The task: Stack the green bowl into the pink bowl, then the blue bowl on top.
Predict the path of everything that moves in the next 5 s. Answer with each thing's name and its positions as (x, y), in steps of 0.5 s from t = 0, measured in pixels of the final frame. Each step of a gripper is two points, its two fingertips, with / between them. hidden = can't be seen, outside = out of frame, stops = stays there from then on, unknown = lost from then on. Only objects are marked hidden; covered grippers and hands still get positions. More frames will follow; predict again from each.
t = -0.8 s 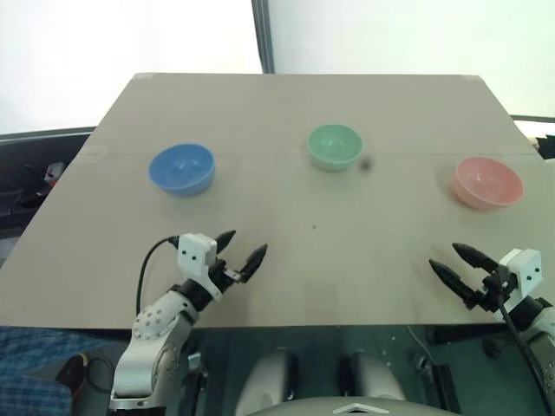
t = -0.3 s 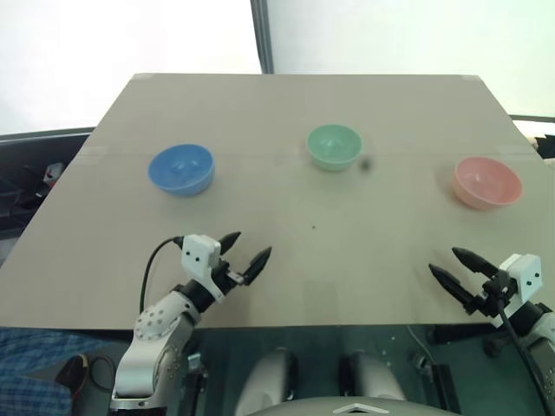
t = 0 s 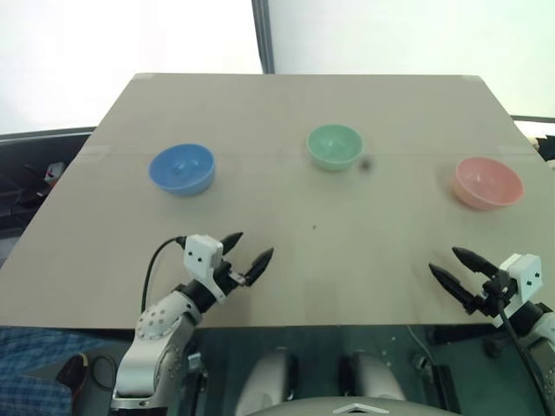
pink bowl: (487, 183) (487, 183) (489, 182) (475, 184) (402, 204) (348, 224) (339, 225) (332, 227) (328, 226) (328, 226) (333, 227)
green bowl: (335, 147) (335, 147) (335, 147) (335, 147) (335, 147) (336, 146) (332, 146) (329, 145) (330, 142) (327, 138) (322, 173)
blue bowl: (181, 169) (181, 169) (181, 169) (181, 169) (181, 169) (182, 168) (178, 169) (173, 170) (167, 170) (166, 170) (173, 168)
left gripper: (244, 232)/(274, 247) (264, 223)/(292, 245) (298, 209)/(323, 241) (313, 206)/(334, 243) (289, 225)/(310, 258) (271, 225)/(294, 255) (263, 212)/(288, 237) (249, 198)/(278, 219) (235, 191)/(266, 209) (241, 194)/(271, 213) (261, 197)/(287, 220)
right gripper: (452, 247)/(428, 263) (464, 232)/(437, 247) (468, 204)/(446, 218) (456, 193)/(443, 206) (397, 219)/(383, 233) (354, 221)/(341, 241) (351, 170)/(336, 201) (337, 141)/(322, 175) (319, 147)/(308, 168) (322, 155)/(313, 171) (327, 188)/(324, 206)

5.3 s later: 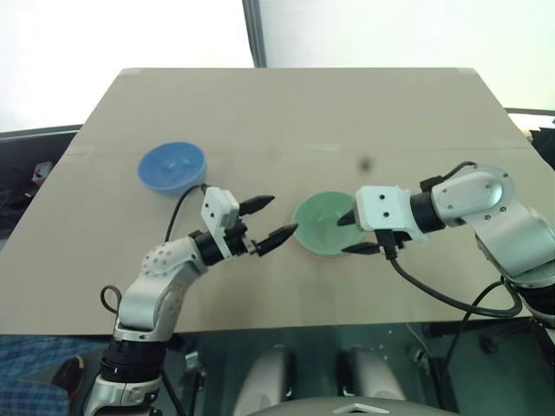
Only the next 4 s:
green bowl: (330, 224) (338, 221) (338, 221) (338, 221) (338, 221) (338, 221) (334, 220) (333, 219) (341, 222)
blue bowl: (172, 168) (176, 166) (176, 166) (175, 166) (174, 159) (324, 137) (344, 186) (333, 213) (342, 216)
left gripper: (275, 197)/(298, 224) (259, 187)/(286, 210) (224, 173)/(252, 188) (173, 172)/(196, 198) (180, 166)/(199, 183) (316, 166)/(325, 179) (337, 188)/(337, 213) (313, 197)/(312, 230) (268, 221)/(278, 249)
right gripper: (336, 224)/(341, 250) (357, 176)/(351, 222) (415, 127)/(394, 164) (420, 130)/(398, 165) (420, 137)/(398, 170) (418, 139)/(397, 172) (419, 142)/(398, 175) (450, 180)/(429, 211) (493, 223)/(473, 255)

